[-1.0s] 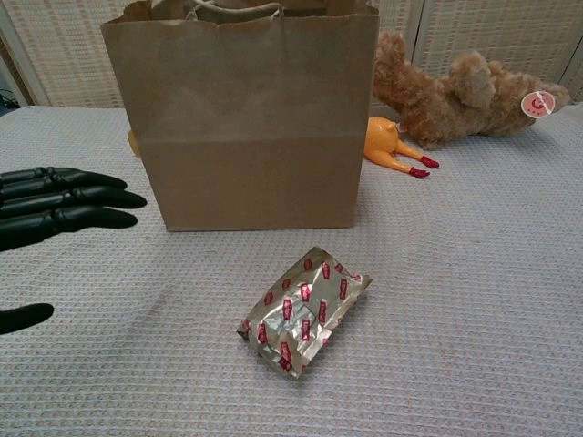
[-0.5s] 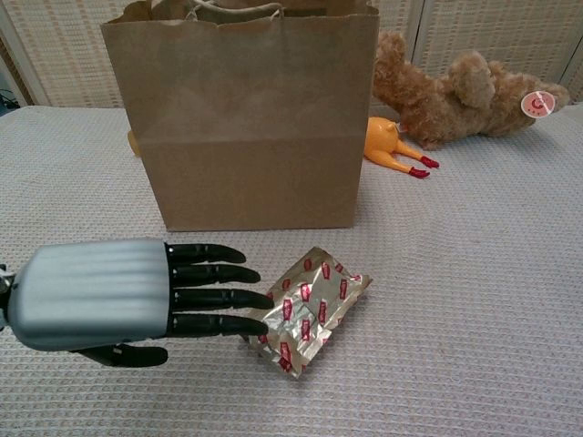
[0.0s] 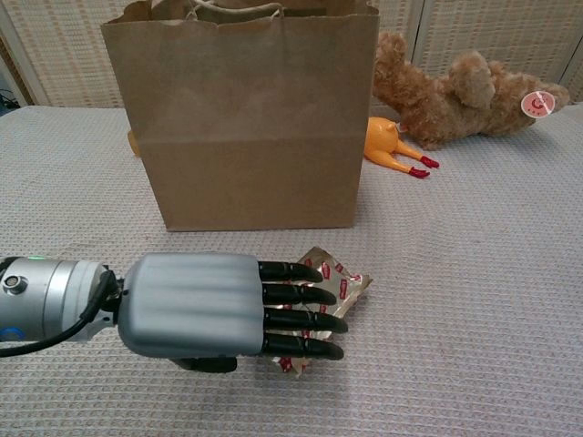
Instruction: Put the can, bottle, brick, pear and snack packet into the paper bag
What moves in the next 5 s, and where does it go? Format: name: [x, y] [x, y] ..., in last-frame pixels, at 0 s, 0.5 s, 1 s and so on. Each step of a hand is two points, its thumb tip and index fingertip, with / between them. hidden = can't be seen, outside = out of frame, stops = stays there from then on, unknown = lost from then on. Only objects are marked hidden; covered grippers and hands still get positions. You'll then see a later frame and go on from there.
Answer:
gold foil snack packet with red logos: [303, 310] [310, 302] [319, 281] [321, 275] [310, 278] [293, 278] [178, 223] [29, 113] [39, 27] [96, 5] hidden
five-fingered robot hand: [235, 365]/[343, 354] [269, 352]/[374, 340] [281, 320]/[380, 309] [278, 312]/[370, 298] [266, 313]/[343, 299] [259, 312]/[311, 308] [187, 227]/[219, 215] [42, 109]/[67, 97] outside outside outside

